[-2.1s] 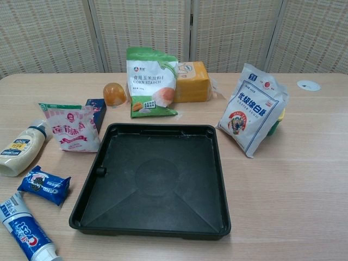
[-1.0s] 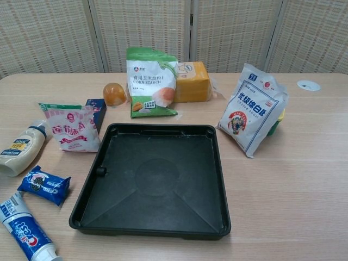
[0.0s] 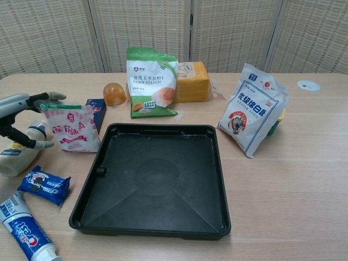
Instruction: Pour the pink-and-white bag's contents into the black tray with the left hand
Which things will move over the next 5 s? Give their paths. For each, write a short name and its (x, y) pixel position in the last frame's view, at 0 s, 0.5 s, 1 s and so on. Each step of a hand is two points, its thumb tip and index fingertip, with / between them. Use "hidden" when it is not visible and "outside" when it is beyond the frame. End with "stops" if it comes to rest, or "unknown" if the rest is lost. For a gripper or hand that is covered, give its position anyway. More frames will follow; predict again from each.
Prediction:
pink-and-white bag: (73, 128) (75, 129) (74, 128) (76, 129) (77, 129) (75, 126) (72, 121) (84, 106) (96, 110) (97, 121) (97, 125)
left hand: (53, 144)/(65, 97) (65, 147)/(77, 102) (65, 149)/(77, 107) (75, 150)/(85, 110) (79, 146)/(84, 116) (77, 143)/(80, 116) (72, 141)/(77, 113) (81, 123)/(88, 97) (87, 123)/(106, 97) (84, 129)/(110, 108) (81, 129)/(109, 113)

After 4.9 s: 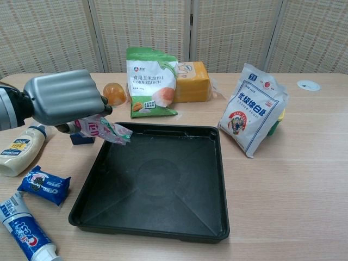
pink-and-white bag: (96, 125) (98, 128) (98, 131) (100, 131) (111, 124) (115, 111) (101, 95) (79, 108) (74, 116) (73, 125) (82, 127)
left hand: (80, 128)/(109, 111) (84, 130)/(111, 117) (86, 133)/(111, 121) (89, 133)/(113, 122) (98, 132)/(119, 114) (108, 128)/(119, 102) (100, 115)/(102, 87) (78, 126)/(83, 99) (73, 133)/(79, 106) (71, 141)/(81, 109) (69, 129)/(89, 94)

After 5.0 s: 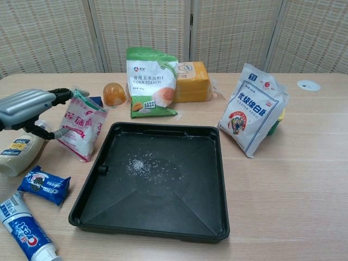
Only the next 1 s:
pink-and-white bag: (82, 127) (88, 133) (88, 133)
left hand: (69, 129)/(89, 94) (57, 123)/(75, 86) (17, 102)/(28, 60)

